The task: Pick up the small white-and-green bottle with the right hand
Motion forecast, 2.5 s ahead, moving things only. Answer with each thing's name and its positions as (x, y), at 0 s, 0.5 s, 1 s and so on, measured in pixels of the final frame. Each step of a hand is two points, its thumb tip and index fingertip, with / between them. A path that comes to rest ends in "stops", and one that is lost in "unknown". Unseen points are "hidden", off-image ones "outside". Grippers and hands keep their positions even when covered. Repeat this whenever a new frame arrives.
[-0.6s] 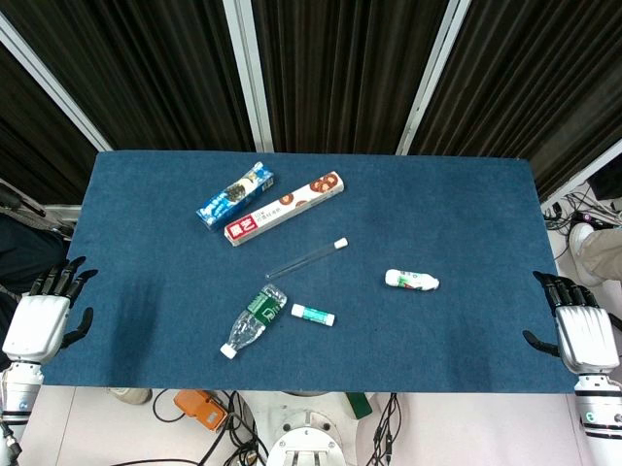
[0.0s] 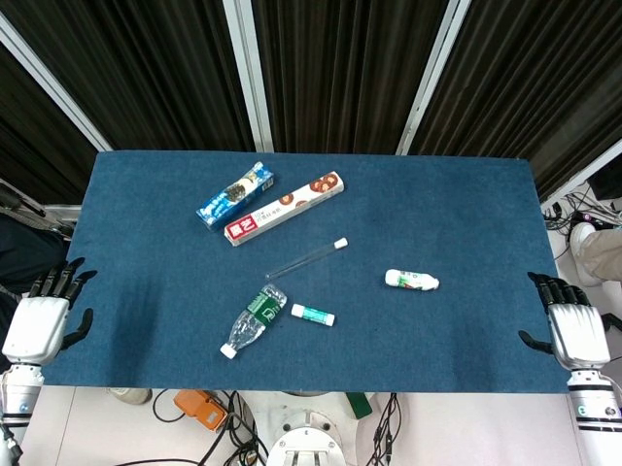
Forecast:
small white-and-green bottle: (411, 280) (411, 280) (410, 280) (406, 278) (404, 271) (389, 228)
right robot hand: (520, 333)/(529, 274) (476, 310)/(473, 268) (427, 291)/(422, 255) (407, 294)/(400, 263) (400, 280)/(402, 261) (383, 238)/(388, 217)

